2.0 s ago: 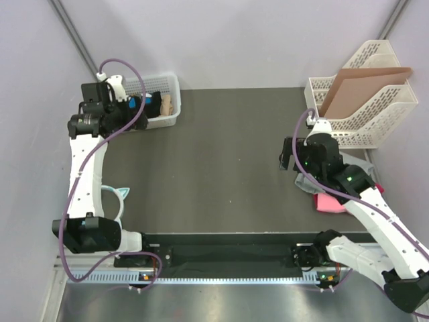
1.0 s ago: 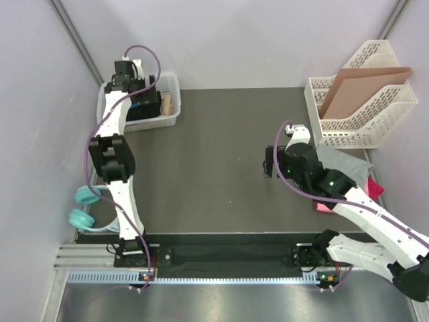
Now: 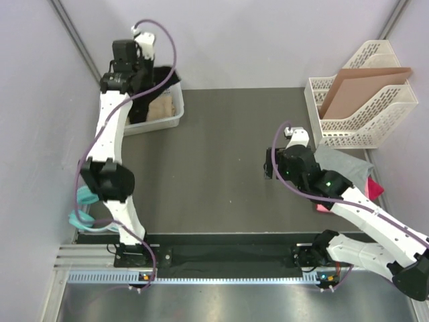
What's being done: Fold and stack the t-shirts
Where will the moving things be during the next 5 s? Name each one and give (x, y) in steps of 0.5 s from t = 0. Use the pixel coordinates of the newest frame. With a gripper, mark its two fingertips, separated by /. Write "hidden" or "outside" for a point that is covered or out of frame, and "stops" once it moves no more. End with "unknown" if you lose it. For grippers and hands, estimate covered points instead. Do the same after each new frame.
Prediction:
black t-shirt with daisy print: (147, 91) (184, 170) (202, 200) (206, 187) (206, 183) (206, 182) (206, 182) (207, 182) (214, 175) (224, 183) (227, 185)
robot's left gripper: (151, 75)/(153, 76) (193, 120)/(194, 122) (208, 181)/(209, 182) (201, 155)/(213, 162) (177, 147)/(192, 150) (165, 152)/(180, 155) (163, 156)/(177, 159) (160, 154)/(175, 157) (163, 149)/(178, 152) (194, 143)/(207, 148) (197, 146)/(208, 151)
robot's right gripper: (265, 165)/(288, 163) (275, 164)/(298, 164) (275, 167)/(298, 167) (223, 208)/(244, 194) (195, 205)/(214, 190) (193, 178)/(210, 168) (188, 178)/(204, 168) (200, 178)/(201, 178) (258, 161)/(259, 161) (281, 192)/(281, 192) (284, 196)/(285, 196)

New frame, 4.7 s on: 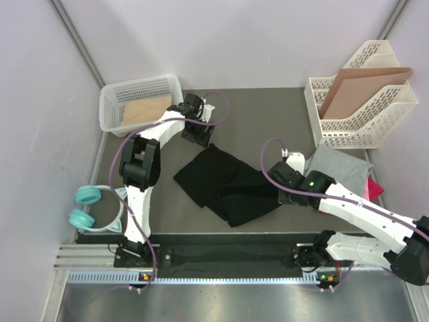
black t-shirt with daisy print: (227, 185) (227, 186) (227, 186) (227, 186) (219, 188) (210, 190) (204, 196) (203, 204) (202, 211) stops
robot's left gripper: (195, 142)/(207, 147) (197, 147)/(209, 152) (197, 145)/(210, 152) (216, 174)/(226, 185) (218, 179)/(218, 179) (167, 144)/(167, 144) (141, 178)/(141, 178) (127, 177)/(136, 185) (161, 184)/(169, 200) (168, 198)/(174, 215) (177, 201)/(177, 201)
robot's right gripper: (285, 195)/(286, 195) (283, 196)/(284, 196) (283, 197)/(283, 197) (281, 197)/(282, 197) (280, 196)/(281, 196) (280, 195)/(281, 195) (281, 188)/(282, 188) (280, 191)/(284, 191) (280, 189)/(287, 188) (278, 189)/(287, 188) (264, 193)/(279, 192)

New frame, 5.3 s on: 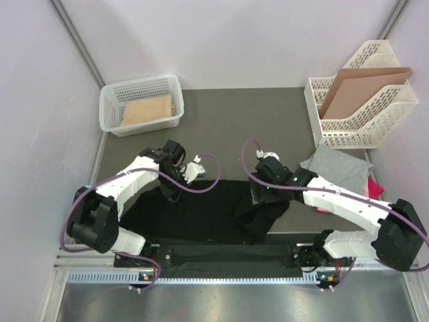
black t-shirt with daisy print: (202, 211) (202, 211) (202, 211) (202, 211) (202, 211) (202, 211) (202, 211) (189, 205) (197, 207) (204, 210) (206, 210)
robot's left gripper: (176, 201)/(176, 201) (170, 181)/(170, 181) (167, 179)/(167, 179) (167, 178)/(167, 178) (166, 178)/(166, 178) (164, 176)/(164, 176) (163, 177)/(163, 177) (149, 149)/(149, 149) (121, 122)/(121, 122) (162, 174)/(162, 174) (188, 177)/(194, 184)
robot's right gripper: (253, 199)/(269, 196) (238, 213)/(254, 200) (225, 238)/(236, 216) (229, 235)/(237, 216) (231, 225)/(236, 214) (229, 226)/(234, 216) (231, 216)/(231, 215) (229, 178)/(229, 178) (265, 166)/(265, 166) (255, 204)/(260, 201) (253, 213)/(267, 204)

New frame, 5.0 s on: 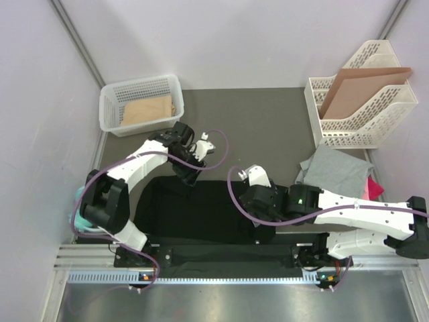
black t-shirt with daisy print: (206, 210) (206, 210) (206, 210) (207, 209) (208, 209) (208, 209) (208, 209) (208, 209) (207, 207) (202, 197) (215, 178)
robot's left gripper: (188, 177)/(194, 184) (188, 179)/(195, 185) (188, 179)/(188, 179) (186, 173)/(186, 173) (185, 172)/(185, 172) (184, 169)/(184, 169) (180, 166)/(180, 166) (179, 165)/(179, 165) (178, 164)/(178, 164) (162, 146)/(162, 146) (134, 116)/(134, 116)
robot's right gripper: (253, 213)/(267, 204) (249, 211)/(264, 201) (249, 215)/(264, 203) (240, 220)/(253, 201) (241, 244)/(249, 221) (243, 230)/(251, 209) (240, 224)/(248, 208) (240, 220)/(244, 210) (240, 211)/(241, 211) (256, 159)/(256, 159) (279, 169)/(279, 169)

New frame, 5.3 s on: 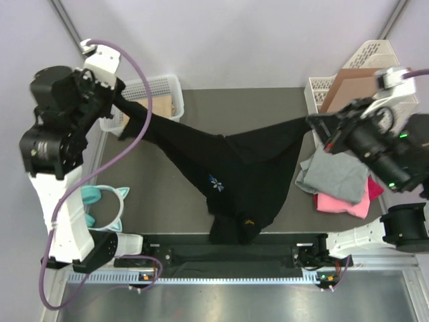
black t-shirt with daisy print: (228, 164) (198, 169) (213, 176) (201, 172) (198, 160) (197, 161) (196, 163) (196, 163) (204, 169) (211, 175) (217, 178)
robot's left gripper: (109, 89)/(109, 89) (90, 117)/(90, 117) (136, 124)/(136, 124) (137, 109)/(137, 109) (137, 88)/(137, 88) (129, 105)/(129, 105) (129, 103)/(129, 103) (129, 103)/(129, 103) (131, 105)/(131, 105) (156, 122)/(156, 122) (154, 126)/(154, 126)
robot's right gripper: (310, 115)/(310, 115) (343, 99)/(343, 99) (316, 99)/(316, 99) (287, 102)/(287, 102) (282, 80)/(283, 80) (265, 128)/(289, 128) (263, 170)/(276, 172) (259, 167)/(268, 169) (270, 170)/(270, 170) (292, 181)/(301, 184) (259, 126)/(273, 130)

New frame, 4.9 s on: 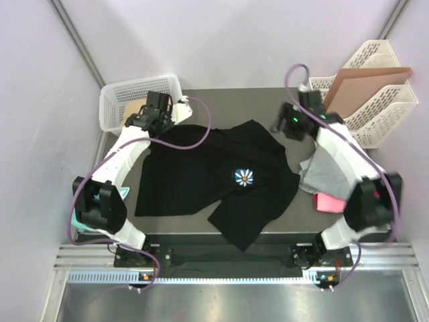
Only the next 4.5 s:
robot's right gripper: (270, 131)/(285, 136) (240, 141)/(253, 145) (244, 140)/(248, 142) (246, 133)/(251, 135) (234, 143)/(249, 136) (240, 140)/(252, 133) (233, 142)/(246, 134) (225, 140)/(238, 131) (229, 141)/(241, 134) (232, 143)/(244, 136)

